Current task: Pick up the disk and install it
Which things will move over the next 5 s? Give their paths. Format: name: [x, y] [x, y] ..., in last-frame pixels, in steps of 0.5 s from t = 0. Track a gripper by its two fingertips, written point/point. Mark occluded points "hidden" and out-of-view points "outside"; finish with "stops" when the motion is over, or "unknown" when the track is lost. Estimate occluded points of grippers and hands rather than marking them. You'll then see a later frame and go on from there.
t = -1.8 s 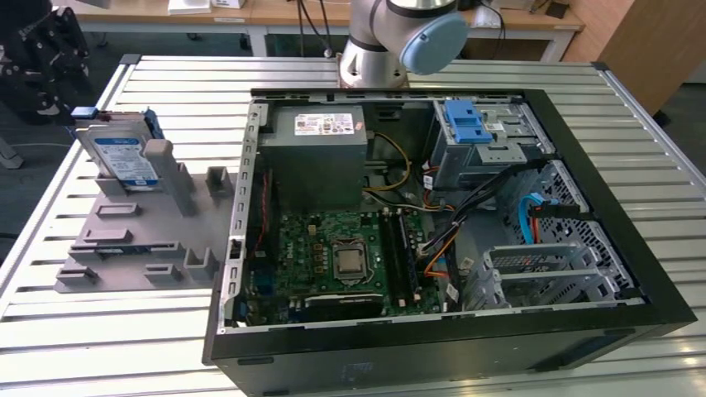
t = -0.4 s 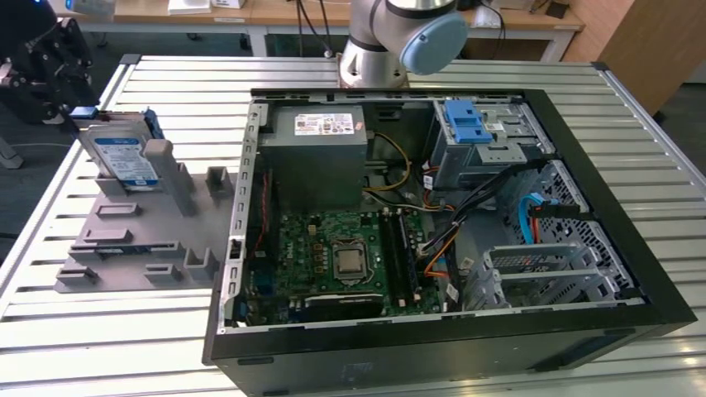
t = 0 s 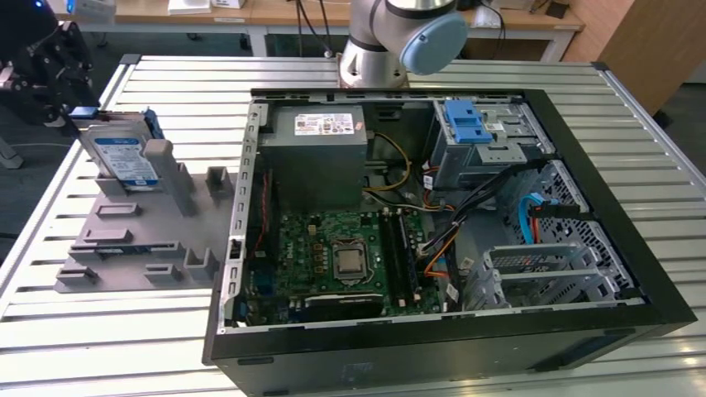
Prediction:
gripper: [93, 110]/[75, 137] [94, 115]/[77, 140] [95, 118]/[80, 141] [96, 120]/[81, 143] [96, 123]/[84, 142] [97, 124]/[85, 143] [99, 123]/[87, 142] [100, 125]/[89, 144] stops

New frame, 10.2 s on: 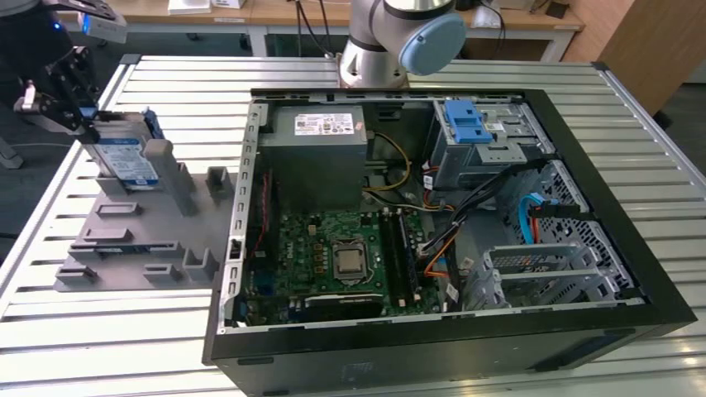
gripper: [100, 131]/[92, 144] [99, 130]/[91, 143] [98, 128]/[90, 142] [98, 127]/[90, 141] [97, 127]/[90, 140] [96, 125]/[89, 138] [95, 124]/[88, 137] [94, 122]/[87, 135] stops

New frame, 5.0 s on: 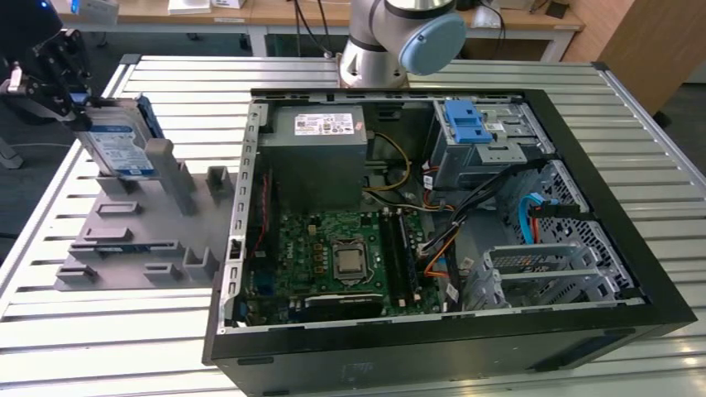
hard disk in blue caddy: [118, 138] [117, 136] [117, 136] [116, 134] [116, 133] [115, 131] [115, 130] [114, 129] stops
gripper: [92, 118]/[84, 132] [91, 117]/[83, 130] [90, 116]/[82, 129] [90, 114]/[81, 128] [89, 113]/[81, 126] [88, 112]/[80, 125] [87, 111]/[79, 124] [86, 109]/[78, 123] stops

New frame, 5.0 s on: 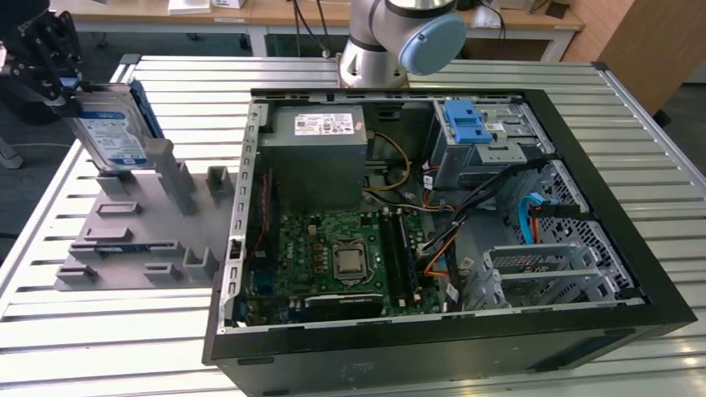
hard disk in blue caddy: [113, 125] [113, 123] [112, 122] [112, 121] [111, 120] [111, 118] [110, 117] [110, 116] stops
gripper: [84, 105]/[75, 118] [83, 103]/[74, 117] [82, 102]/[73, 115] [81, 100]/[72, 114] [80, 99]/[71, 112] [79, 97]/[70, 111] [78, 96]/[69, 109] [77, 94]/[68, 107] [76, 92]/[67, 106] stops

